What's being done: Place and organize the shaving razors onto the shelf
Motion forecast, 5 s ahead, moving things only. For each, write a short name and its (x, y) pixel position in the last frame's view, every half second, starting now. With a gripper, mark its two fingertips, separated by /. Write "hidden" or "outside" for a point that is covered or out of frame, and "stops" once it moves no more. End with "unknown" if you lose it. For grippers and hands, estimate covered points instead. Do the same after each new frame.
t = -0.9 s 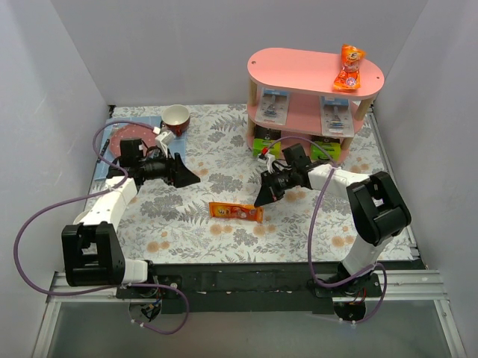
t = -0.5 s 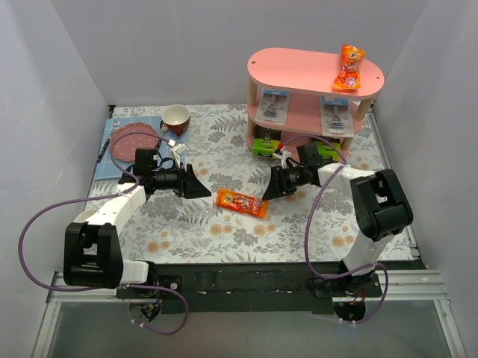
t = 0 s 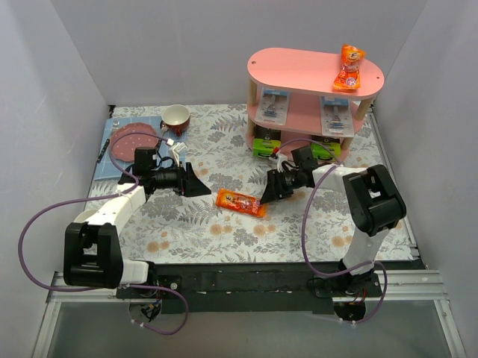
orange razor packet: (242, 203) (241, 209) (246, 211) (244, 210) (245, 210) (247, 211) (243, 197) (241, 151) (255, 91) (275, 68) (280, 67)
robot's left gripper: (204, 189)/(211, 191) (227, 221)/(232, 221) (232, 217)/(241, 213) (235, 202)/(245, 199) (227, 217)/(237, 215) (229, 224)/(231, 224) (236, 211)/(236, 210) (238, 152)/(238, 153) (249, 75)/(249, 77) (281, 73)/(281, 75) (284, 76)/(285, 77)
robot's right gripper: (260, 202)/(266, 201) (261, 207)/(261, 207) (262, 212)/(265, 212) (261, 210)/(265, 210) (262, 209)/(266, 209) (262, 208)/(267, 208) (276, 200)/(279, 200) (297, 202)/(300, 201) (299, 200)/(304, 198) (298, 204)/(302, 202) (298, 204)/(303, 202)

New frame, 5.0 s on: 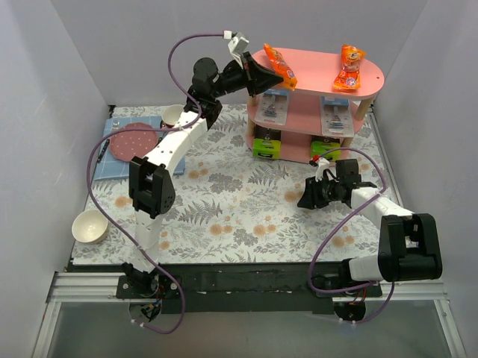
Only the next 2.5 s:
orange razor packet: (279, 67) (269, 68) (270, 64) (277, 66) (277, 61) (276, 59)
robot's left gripper: (282, 76)/(283, 77) (264, 82)/(264, 82) (266, 75)/(267, 76) (267, 81)/(268, 81) (265, 72)/(269, 72) (260, 88)/(267, 88)

